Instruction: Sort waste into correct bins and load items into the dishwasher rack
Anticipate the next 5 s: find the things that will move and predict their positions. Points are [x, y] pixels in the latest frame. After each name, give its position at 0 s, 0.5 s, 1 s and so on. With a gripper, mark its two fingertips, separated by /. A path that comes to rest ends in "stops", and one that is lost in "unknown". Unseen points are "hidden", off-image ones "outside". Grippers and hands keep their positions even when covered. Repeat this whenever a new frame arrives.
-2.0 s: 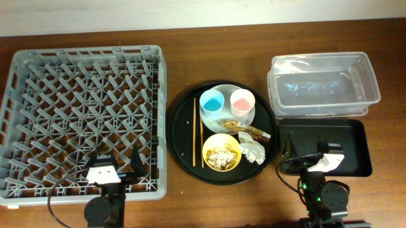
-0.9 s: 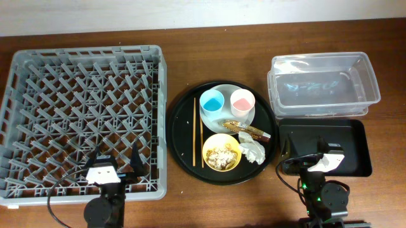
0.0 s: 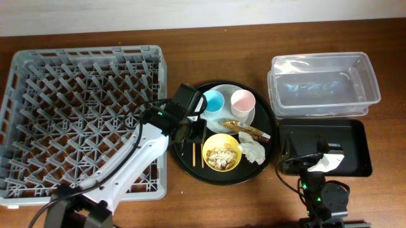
wooden chopstick: [194, 132] [194, 132] [193, 132] [154, 116] [158, 129] stops
wooden chopstick: [202, 134] [202, 134] [202, 134] [202, 134] [202, 134] [202, 134] [201, 133] [167, 113] [153, 123] [152, 129] [152, 129]
pink cup: [242, 103] [242, 103] [244, 103] [244, 103] [244, 103] [244, 103] [244, 103] [250, 105] stops
robot's left gripper: [193, 131]/[202, 132] [194, 131]/[200, 132] [193, 134]/[193, 134] [147, 122]/[147, 122] [158, 109]/[169, 109] [199, 133]/[208, 134] [202, 136]/[202, 136] [176, 121]/[176, 121] [147, 120]/[154, 120] [176, 98]/[192, 99] [166, 107]/[200, 110]
robot's right gripper: [287, 135]/[317, 137] [287, 135]/[317, 137] [287, 135]/[317, 137] [287, 135]/[317, 137] [287, 135]/[317, 137] [287, 135]/[317, 137] [287, 135]/[317, 137] [287, 135]/[317, 137] [287, 135]/[317, 137] [287, 135]/[317, 137] [302, 143]/[341, 141]

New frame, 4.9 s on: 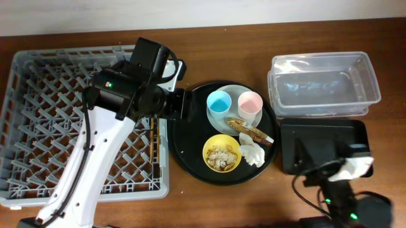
crumpled white napkin: [251, 151] [251, 149] [252, 147] [263, 131] [291, 93] [302, 81] hidden [303, 80] stops
gold wrapper: [250, 131] [250, 130] [250, 130] [250, 129] [250, 129] [248, 131] [284, 71] hidden hidden hidden [324, 98]
yellow bowl: [222, 153] [220, 151] [217, 148] [216, 147] [216, 147] [216, 147] [216, 147] [216, 147] [220, 148] [226, 149] [230, 150]
food scraps: [221, 158] [219, 154] [217, 151] [215, 149] [215, 149] [215, 149] [215, 149] [215, 149] [220, 150] [226, 151] [230, 152]
robot's left gripper: [171, 107]/[195, 109] [126, 103]/[162, 95] [121, 107]/[156, 98] stops
robot's right gripper: [296, 136]/[331, 134] [277, 153]/[297, 159] [242, 145]/[260, 151] [272, 115]/[272, 115] [293, 103]/[326, 111] [251, 146]/[267, 139] [258, 103]/[258, 102] [291, 77]/[319, 88] [192, 170]/[201, 164] [207, 167]/[209, 165] [213, 162]/[218, 160]

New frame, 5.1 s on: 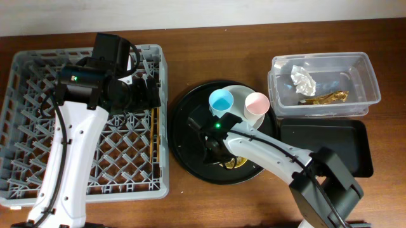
yellow bowl: [230, 151] [232, 151] hidden [237, 156] [269, 144] [309, 128] [316, 127] [316, 129] [209, 161] stops
food scraps: [230, 153] [232, 153] hidden [237, 158] [271, 155] [313, 151] [321, 151] [322, 151] [320, 146] stops
robot's right gripper: [212, 159]/[217, 158] [204, 171]/[228, 153] [216, 170]/[224, 163] [226, 168]/[226, 168] [297, 118]/[297, 118] [315, 125]/[315, 125] [333, 118]/[333, 118] [317, 117]/[317, 117] [194, 165]/[202, 162] [204, 105]/[217, 99] [214, 92]/[214, 92]

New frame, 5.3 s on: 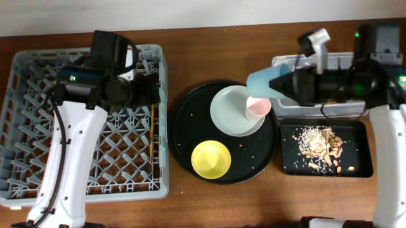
blue cup: [268, 82] [244, 86] [220, 90] [216, 95] [147, 89] [142, 92] [145, 92] [145, 92] [145, 92] hidden [145, 92]
pink cup: [257, 107] [257, 107] [257, 107] [257, 107] [257, 107] [257, 107] hidden hidden [218, 102] [213, 105] [181, 95]
robot's left gripper: [123, 103]/[157, 95] [200, 82]/[207, 98] [216, 95]/[213, 115] [216, 96]/[214, 109] [136, 94]/[154, 93] [129, 92]/[148, 89] [112, 82]/[148, 76] [111, 86]/[148, 81] [129, 82]/[162, 83] [198, 93]/[205, 122] [196, 100]/[205, 115]
robot's right gripper: [269, 83]/[270, 83] [239, 105]/[239, 105] [236, 98]/[236, 97] [229, 107]/[228, 106] [251, 104]/[262, 91] [254, 115]/[272, 104] [244, 106]/[258, 102] [248, 115]/[248, 115] [224, 110]/[224, 110] [232, 117]/[232, 117] [240, 129]/[232, 94]

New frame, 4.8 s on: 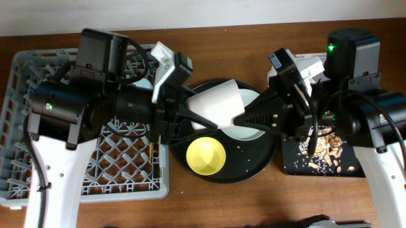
yellow bowl: [206, 156] [206, 156] [206, 156] [206, 156] [206, 156] [206, 156] [205, 156] [198, 155] [165, 148] [153, 149] [145, 152]
pink cup: [216, 105] [156, 99] [145, 116] [143, 121] [143, 122] hidden [143, 122] stops
robot's left gripper: [212, 108]/[215, 126] [119, 110]/[141, 109] [131, 125]/[150, 123] [122, 124]/[155, 120] [118, 110]/[154, 105] [177, 139]/[207, 146] [221, 165]/[235, 173] [220, 167]/[220, 167] [169, 142]/[169, 142] [137, 140]/[137, 140] [124, 130]/[130, 130]
robot's right gripper: [235, 120]/[235, 120] [246, 121]/[268, 105] [248, 120]/[270, 106] [248, 123]/[271, 109] [220, 123]/[247, 114] [269, 90]/[302, 91] [309, 85]/[344, 95] stops

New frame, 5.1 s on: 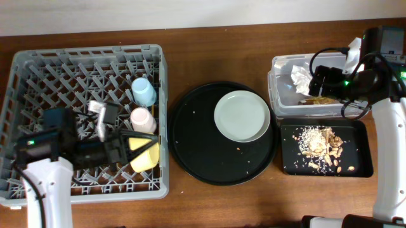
yellow bowl: [144, 153] [140, 154] [128, 153] stops
pale grey plate: [242, 116] [242, 116] [242, 116] [242, 116] [242, 116] [243, 117] [170, 96] [70, 62] [103, 66] [130, 73] [130, 73]
robot's left gripper: [153, 135]/[153, 135] [164, 156]/[164, 156] [116, 140]/[119, 139] [132, 141]/[134, 140] [154, 124]/[166, 123] [215, 111]/[229, 113] [175, 80]/[175, 80] [72, 71]/[72, 71] [84, 73]/[89, 73] [62, 65]/[102, 53] [80, 82]/[117, 70]
robot's right gripper: [310, 85]/[344, 95] [310, 85]/[345, 95] [310, 85]/[345, 95] [310, 85]/[345, 95] [310, 85]/[345, 95] [310, 85]/[345, 95] [310, 86]/[344, 95] [310, 85]/[344, 95] [310, 85]/[344, 95] [310, 85]/[344, 95] [294, 87]/[330, 92]

